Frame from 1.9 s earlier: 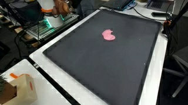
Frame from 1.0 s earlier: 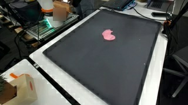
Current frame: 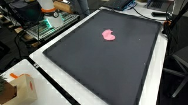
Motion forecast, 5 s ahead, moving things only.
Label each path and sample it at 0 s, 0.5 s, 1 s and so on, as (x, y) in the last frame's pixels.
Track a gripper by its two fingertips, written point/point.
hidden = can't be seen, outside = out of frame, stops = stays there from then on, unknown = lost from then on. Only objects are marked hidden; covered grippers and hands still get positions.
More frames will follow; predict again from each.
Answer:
wooden roller: (63, 5) (63, 5) (66, 5) (77, 4) (92, 9) (99, 18) (102, 25) (102, 29) (102, 33) (102, 36) (102, 36)
gripper: outside outside outside outside outside (91, 11)/(95, 5) (93, 23)/(97, 16) (93, 30)/(96, 23) (93, 34)/(97, 27) (93, 35)/(96, 28) (94, 36)/(97, 29)

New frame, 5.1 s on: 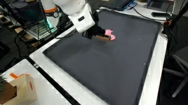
wooden roller: (102, 36) (103, 36) (106, 37) (107, 32) (108, 25) (109, 19) (109, 16) (111, 15) (114, 12) (116, 12) (118, 15)
gripper: (94, 36)/(97, 29) (96, 35)/(99, 29) (99, 35)/(103, 28) (103, 27)/(106, 21) (107, 16)/(109, 12) (110, 6)/(111, 4) (110, 6)/(111, 4) (113, 3)/(113, 2) outside outside (122, 2)/(121, 4)

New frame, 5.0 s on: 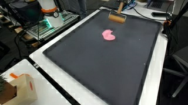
wooden roller: (118, 15) (119, 18) (120, 20) (120, 21) (120, 20) (120, 20) (120, 19) (122, 17) (123, 14) (122, 11) (119, 9)
gripper: (122, 2)/(121, 4) (123, 5)/(123, 8) (123, 7)/(124, 10) (124, 8)/(124, 10) (124, 8)/(124, 10) (124, 8)/(124, 10) (124, 7)/(125, 9) (126, 5)/(127, 6) outside outside outside

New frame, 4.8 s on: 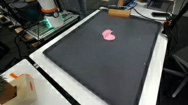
wooden roller: (120, 9) (117, 9) (115, 8) (112, 10) (110, 17) (108, 23) (107, 25) (108, 26) (108, 27) stops
gripper: outside outside outside outside (113, 8)/(110, 6) (110, 15)/(107, 13) (110, 19)/(107, 16) (110, 19)/(107, 17) (110, 20)/(108, 17) stops

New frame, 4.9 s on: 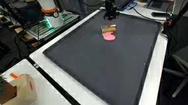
wooden roller: (109, 27) (109, 28) (110, 30) (110, 31) (111, 34) (112, 34) (112, 35) (113, 33) (115, 29) (115, 21) (111, 9)
gripper: (111, 20)/(108, 18) (111, 21)/(109, 18) (112, 22)/(109, 19) (112, 23)/(110, 21) (113, 26)/(110, 23) (113, 26)/(111, 24) (113, 27)/(111, 24) (113, 27)/(111, 24) (115, 21)/(113, 19) (115, 7)/(114, 6) outside

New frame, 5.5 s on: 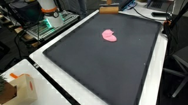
wooden roller: (109, 7) (109, 7) (108, 8) (107, 11) (105, 18) (106, 26) (105, 31) (105, 34) (104, 37) (104, 38) (106, 37)
gripper: outside outside outside outside (101, 9)/(103, 4) (100, 20)/(102, 14) (98, 29)/(101, 22) (97, 35)/(100, 28) (96, 37)/(99, 30) (97, 36)/(100, 29) (100, 33)/(102, 26)

